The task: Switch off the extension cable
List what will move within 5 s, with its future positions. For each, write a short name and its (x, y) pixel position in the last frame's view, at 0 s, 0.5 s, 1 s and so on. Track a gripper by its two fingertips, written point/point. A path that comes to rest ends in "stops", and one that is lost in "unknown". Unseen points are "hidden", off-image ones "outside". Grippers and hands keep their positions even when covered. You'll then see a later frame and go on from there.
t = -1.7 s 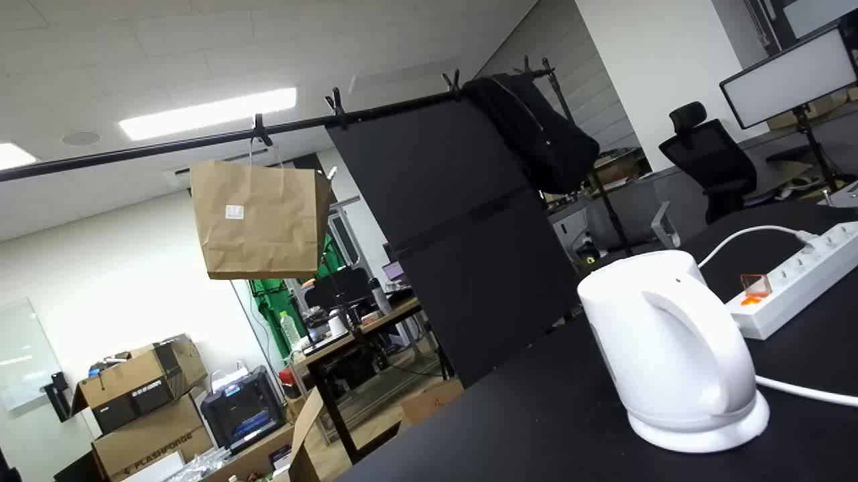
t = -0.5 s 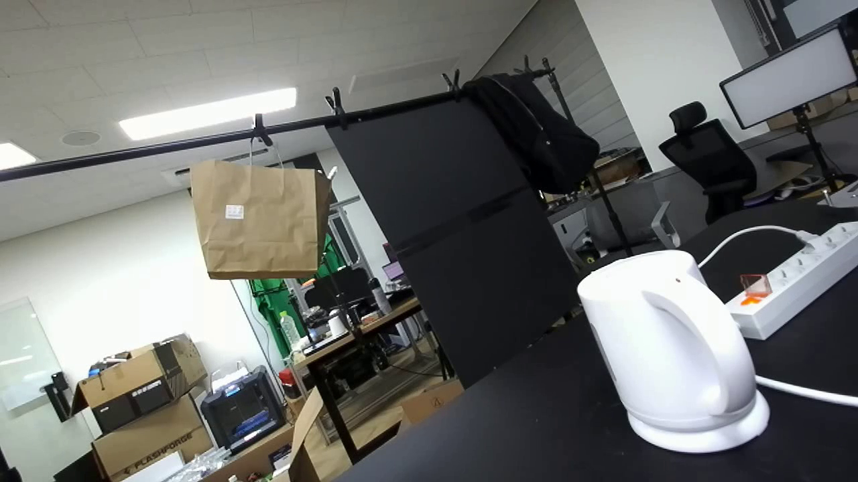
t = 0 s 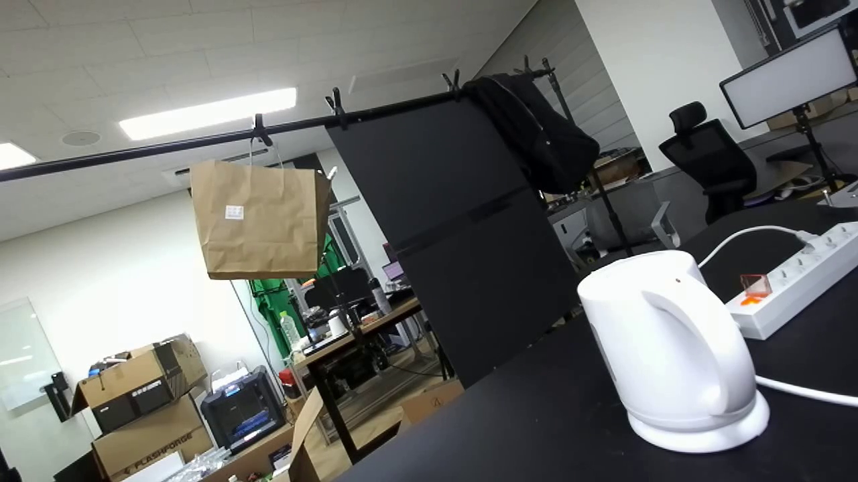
gripper: (833, 9)/(812, 19) (726, 96)/(724, 97) (704, 120)/(704, 120) (703, 119)/(703, 119) (696, 127)/(696, 128) (671, 172)/(671, 173) (685, 212)/(685, 212) (695, 241)/(694, 242) (705, 258)/(705, 258) (717, 265)/(716, 265) (722, 267)/(722, 267)

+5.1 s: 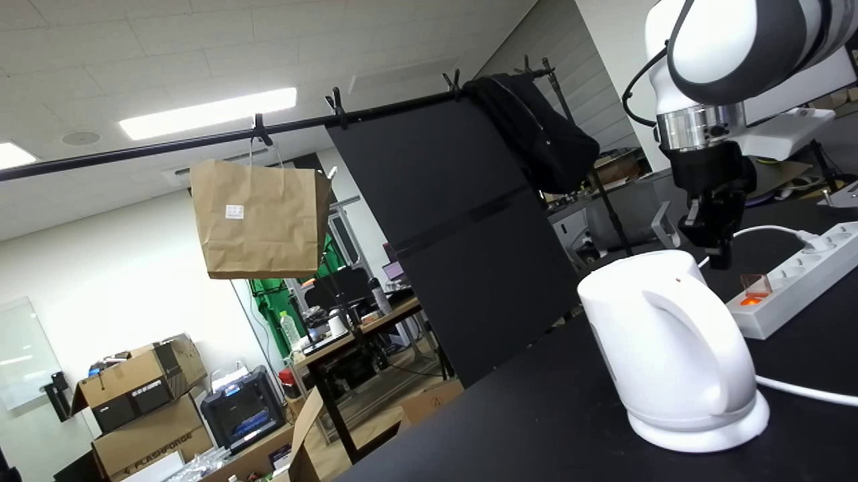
gripper: (722, 267)/(722, 267) (725, 275)/(725, 275) (732, 285)/(732, 285) (744, 290)/(743, 290) (754, 296)/(754, 296) (757, 299)/(756, 299) (756, 299)/(756, 300) (752, 296)/(752, 297) (770, 290)/(770, 290) (772, 292)/(772, 292) (751, 292)/(750, 292)

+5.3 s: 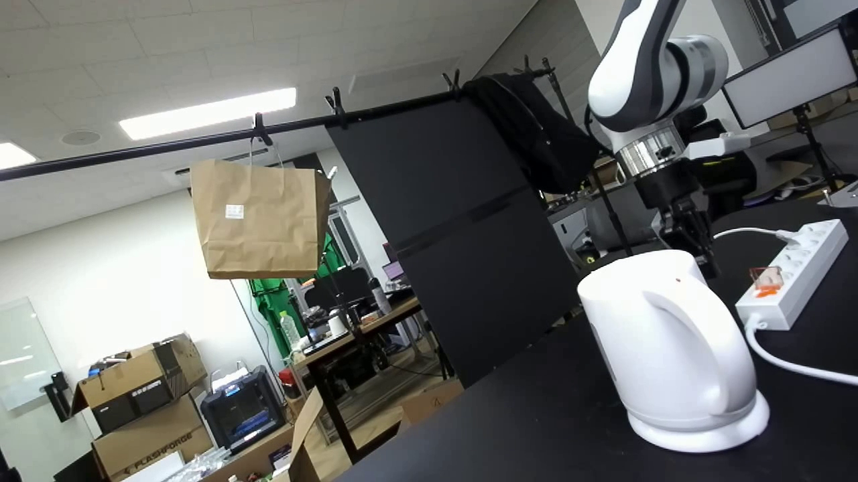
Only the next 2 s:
gripper: (716, 279)/(715, 279) (694, 250)/(694, 250) (700, 239)/(693, 247) (705, 224)/(690, 242) (710, 218)/(693, 236)

